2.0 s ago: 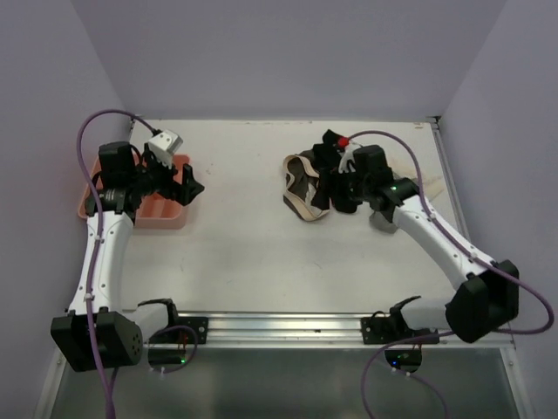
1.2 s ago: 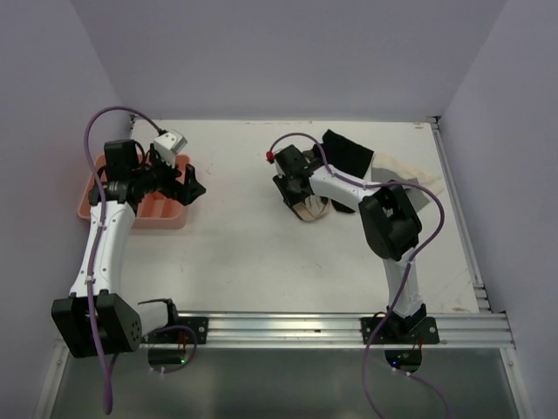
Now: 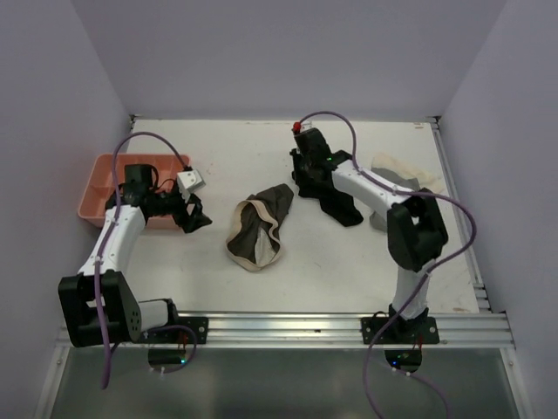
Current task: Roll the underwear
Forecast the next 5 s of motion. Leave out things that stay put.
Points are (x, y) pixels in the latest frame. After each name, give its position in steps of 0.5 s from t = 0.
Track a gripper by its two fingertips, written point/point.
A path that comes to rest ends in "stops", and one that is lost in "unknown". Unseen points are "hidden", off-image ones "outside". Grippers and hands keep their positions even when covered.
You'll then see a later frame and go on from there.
olive underwear with beige waistband: (258, 226) (258, 226) (258, 226) (258, 226) (258, 227) (255, 230) (257, 232) (261, 227) (263, 213) (266, 216) (267, 221)
black underwear: (329, 187) (352, 179) (356, 177) stops
robot's left gripper: (201, 202)/(211, 221) (206, 216)/(212, 237) (211, 220)/(216, 241) (212, 221)/(216, 242) (213, 222)/(217, 244) (214, 226)/(217, 250) (229, 227)/(226, 251) (239, 240)/(236, 252) (220, 204)/(220, 204) (206, 190)/(206, 190) (216, 185)/(216, 185)
robot's right gripper: (297, 178)/(300, 178) (341, 188)/(344, 188) (272, 208)/(280, 200) (277, 232)/(283, 215) (271, 234)/(272, 224) (272, 224)/(272, 224) (284, 221)/(284, 220) (291, 225)/(291, 225) (311, 199)/(311, 198) (328, 192)/(328, 192) (319, 200)/(320, 200)

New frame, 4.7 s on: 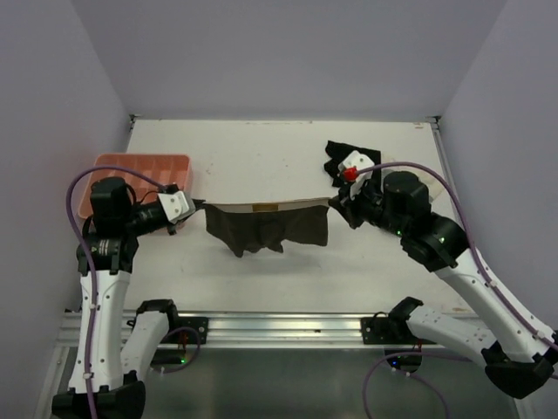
robot's left gripper: (206, 202)/(206, 202) (224, 179)/(227, 182) (217, 164)/(221, 167) (236, 201)/(236, 201) (244, 175)/(248, 177) (235, 179)/(242, 185) (234, 208)/(240, 213) (249, 189)/(256, 195) (241, 203)/(246, 213) (240, 264)/(241, 274) (236, 257)/(236, 268)
robot's right gripper: (330, 199)/(330, 199) (318, 196)/(325, 192) (312, 188)/(313, 187) (299, 226)/(299, 226) (299, 233)/(299, 233) (294, 202)/(296, 202) (311, 222)/(312, 221) (280, 259)/(282, 259) (289, 248)/(289, 248) (296, 264)/(297, 264) (299, 261)/(306, 259)

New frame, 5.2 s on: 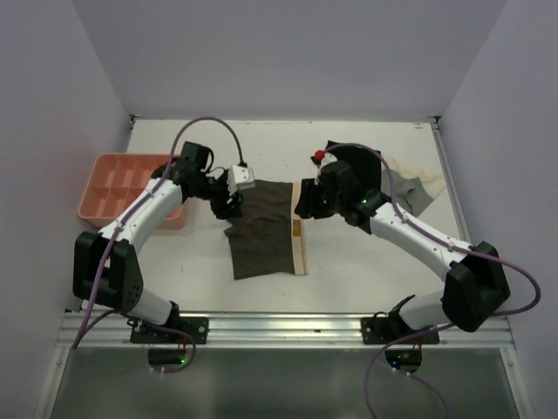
olive underwear with beige waistband: (266, 228) (266, 228) (266, 228) (266, 228) (266, 228) (264, 225) (262, 223) (262, 222) (269, 215) (275, 215) (278, 220)
robot's left gripper: (240, 200)/(243, 215) (238, 166)/(245, 175) (237, 170)/(244, 176) (239, 174)/(243, 178) (243, 175)/(245, 177) (247, 166)/(247, 166) (246, 170)/(246, 170) (246, 170)/(246, 170) (246, 169)/(246, 169) (242, 154)/(242, 154) (240, 207)/(240, 207)
robot's right gripper: (296, 211)/(307, 210) (302, 185)/(310, 185) (296, 184)/(304, 184) (296, 182)/(301, 181) (299, 181)/(300, 181) (300, 169)/(301, 169) (297, 178)/(306, 178) (301, 181)/(301, 181) (303, 173)/(304, 173) (308, 156)/(309, 156) (309, 186)/(309, 186)

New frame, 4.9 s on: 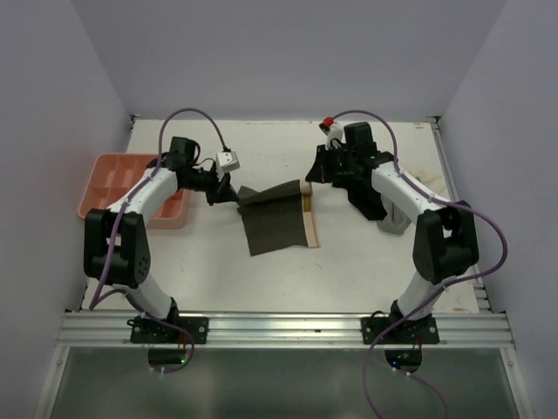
olive underwear with beige waistband: (278, 217) (279, 226) (281, 234) (280, 237) (268, 220) stops
robot's left gripper: (239, 198)/(239, 198) (253, 243)/(253, 243) (258, 250)/(257, 258) (258, 226)/(260, 230) (249, 205)/(256, 215) (275, 190)/(281, 197) (282, 192)/(287, 199) (288, 196)/(295, 206) (288, 198)/(289, 200) (295, 202)/(295, 202) (298, 207)/(298, 207)
robot's right gripper: (308, 178)/(308, 178) (316, 212)/(316, 212) (317, 226)/(321, 225) (303, 237)/(304, 237) (291, 203)/(296, 203) (309, 226)/(309, 226) (303, 218)/(303, 218) stops

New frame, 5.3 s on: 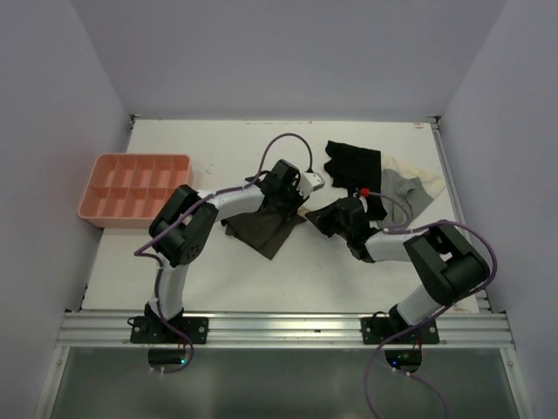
robot's left gripper: (295, 212)/(295, 212) (294, 211)/(294, 211) (294, 212)/(294, 212) (296, 211)/(296, 211) (305, 203)/(305, 203) (302, 210)/(302, 210) stops
robot's right gripper: (307, 214)/(307, 214) (308, 217)/(308, 217) (306, 205)/(306, 205) (303, 210)/(303, 210) (303, 209)/(303, 210) (305, 210)/(306, 212) (309, 201)/(312, 204) (306, 205)/(307, 207) (304, 194)/(307, 199) (304, 201)/(307, 206) (306, 203)/(311, 209)

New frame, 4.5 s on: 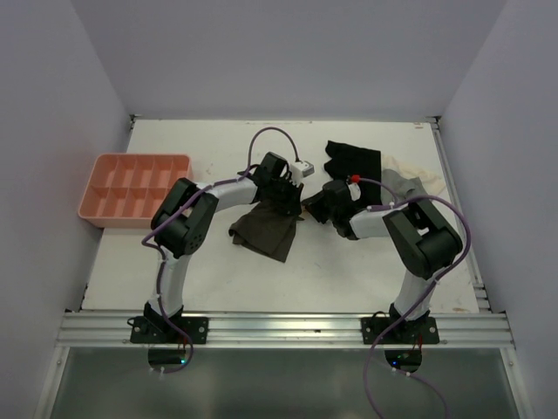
robot's left gripper: (300, 212)/(300, 212) (300, 213)/(300, 213) (300, 213)/(300, 213) (274, 212)/(279, 220) (260, 249)/(264, 258) (264, 253)/(266, 257) (267, 245)/(269, 251) (267, 248)/(270, 255) (268, 250)/(268, 250) (279, 241)/(279, 241) (287, 254)/(287, 254)

